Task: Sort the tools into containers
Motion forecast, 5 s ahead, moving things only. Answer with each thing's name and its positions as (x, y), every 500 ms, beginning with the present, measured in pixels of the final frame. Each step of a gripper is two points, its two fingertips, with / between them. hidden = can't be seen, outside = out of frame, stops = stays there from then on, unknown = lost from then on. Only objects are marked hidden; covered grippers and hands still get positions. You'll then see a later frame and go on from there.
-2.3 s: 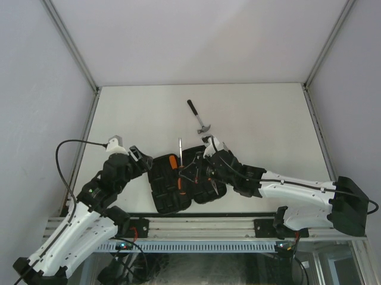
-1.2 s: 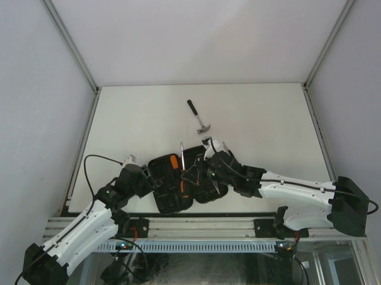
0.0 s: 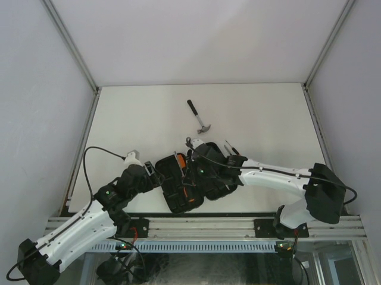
large black and orange screwdriver: (183, 177) (183, 185) stops
robot's left gripper: (152, 181)/(163, 176) (152, 180)/(163, 176) (152, 180)/(163, 176) (152, 181)/(163, 176) (152, 181)/(164, 175) (149, 182)/(162, 177) (143, 171)/(159, 167) (142, 170)/(159, 165) (142, 167)/(160, 162) (142, 165)/(159, 159) (143, 169)/(159, 162)
robot's right gripper: (186, 180)/(187, 180) (186, 188)/(187, 188) (185, 187)/(186, 187) (186, 189)/(187, 189) (183, 191)/(188, 189) (184, 184)/(190, 182) (189, 163)/(196, 160) (207, 157)/(226, 153) (214, 159)/(233, 157) (199, 172)/(211, 170) (182, 183)/(189, 181)

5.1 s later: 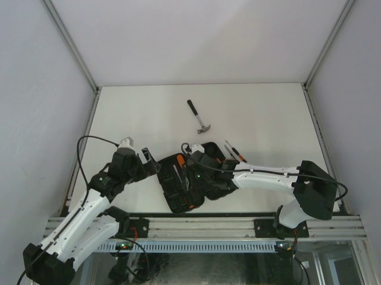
robot's left gripper: (142, 173)/(159, 166) (142, 169)/(159, 162) (138, 162)/(155, 156) (141, 163)/(158, 158) (142, 167)/(159, 161) (147, 170)/(160, 164) (152, 174)/(163, 168) (157, 171)/(163, 167) (166, 163)/(170, 161) (172, 166)/(174, 165) (172, 167)/(174, 167)
robot's right gripper: (183, 185)/(190, 183) (185, 185)/(191, 183) (183, 188)/(187, 187) (185, 190)/(188, 189) (185, 191)/(187, 191) (185, 191)/(187, 191) (186, 191)/(187, 191) (184, 192)/(185, 191) stops

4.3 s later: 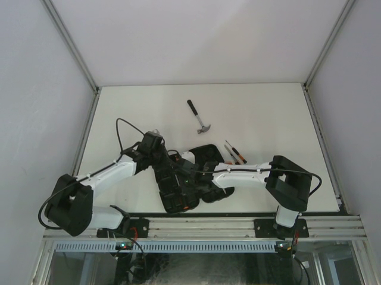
robot's left gripper: (171, 166)/(174, 165) (172, 167)/(174, 167) (173, 167)/(173, 167) (174, 167)/(174, 167) (175, 168)/(175, 168) (176, 168)/(176, 168) (176, 167)/(176, 167) (177, 166)/(177, 166) (178, 164)/(178, 164) (170, 166)/(175, 166) (167, 158)/(172, 158)
robot's right gripper: (182, 192)/(183, 192) (181, 192)/(182, 192) (181, 192)/(182, 192) (180, 192)/(181, 192) (180, 191)/(181, 191) (181, 190)/(181, 190) (182, 191)/(183, 191) (182, 191)/(183, 191) (184, 191)/(186, 191) (191, 184)/(197, 182) (205, 189)/(211, 187)

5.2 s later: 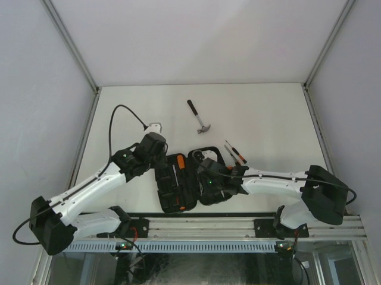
small precision screwdriver: (236, 152) (236, 152) (236, 152) (236, 152) (236, 152) (236, 152) (236, 152) (236, 152) (239, 151) (243, 145) (246, 132)
robot's left gripper: (160, 159)/(166, 159) (152, 162)/(158, 161) (145, 162)/(152, 161) (138, 156)/(147, 155) (127, 152)/(137, 150) (126, 154)/(136, 152) (124, 155)/(137, 152) (125, 155)/(138, 152) (125, 155)/(138, 152) stops
robot's right gripper: (199, 190)/(205, 189) (193, 187)/(195, 187) (189, 180)/(194, 178) (207, 170)/(214, 168) (234, 164)/(243, 164) (245, 163)/(252, 164) (242, 158)/(248, 159) (242, 156)/(246, 156) (242, 158)/(245, 158) (245, 156)/(247, 156) (246, 144)/(247, 144)

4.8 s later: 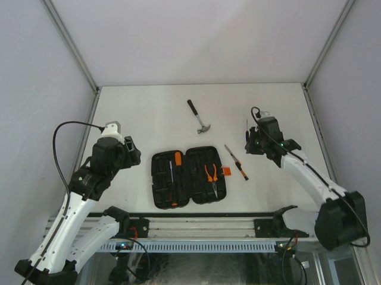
small precision screwdriver: (247, 135) (244, 127) (243, 126) (230, 131) (207, 142) (191, 160) (188, 178) (191, 180) (195, 176) stops
robot's left gripper: (127, 154)/(139, 152) (126, 155)/(143, 152) (126, 155)/(146, 152) (126, 153)/(146, 149) (124, 151)/(144, 149) (127, 150)/(147, 150) (133, 150)/(151, 153) (160, 159)/(174, 168) (177, 169)/(188, 177) (184, 177)/(191, 183) (186, 180)/(189, 182)
robot's right gripper: (247, 147)/(249, 147) (241, 138)/(242, 138) (241, 139)/(242, 139) (235, 139)/(237, 138) (211, 153)/(212, 152) (198, 168)/(198, 166) (195, 178)/(195, 177) (204, 173)/(203, 172) (208, 168)/(207, 167) stops

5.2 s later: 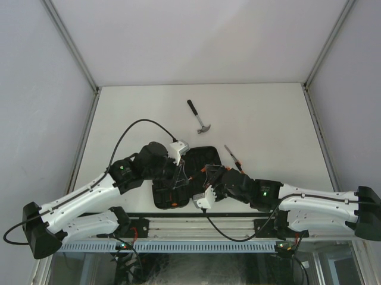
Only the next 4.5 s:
small precision screwdriver: (195, 175) (194, 172) (192, 166) (191, 158) (191, 159) (192, 161) (193, 162) (193, 164) (192, 168) (190, 172)
robot's left gripper: (188, 181)/(188, 182) (188, 182)/(188, 182) (185, 176)/(185, 176) (184, 169)/(184, 169) (183, 169)/(183, 169) (185, 171)/(185, 171) (186, 173)/(186, 173) (183, 170)/(190, 176) (185, 171)/(191, 176) (189, 171)/(193, 174)
robot's right gripper: (206, 168)/(205, 167) (207, 170)/(205, 165) (205, 170)/(209, 158) (199, 166)/(208, 160) (207, 145)/(214, 148) (203, 144)/(206, 147) (204, 144)/(205, 145) (203, 145)/(205, 146) (201, 150)/(202, 151) (199, 153)/(200, 154)

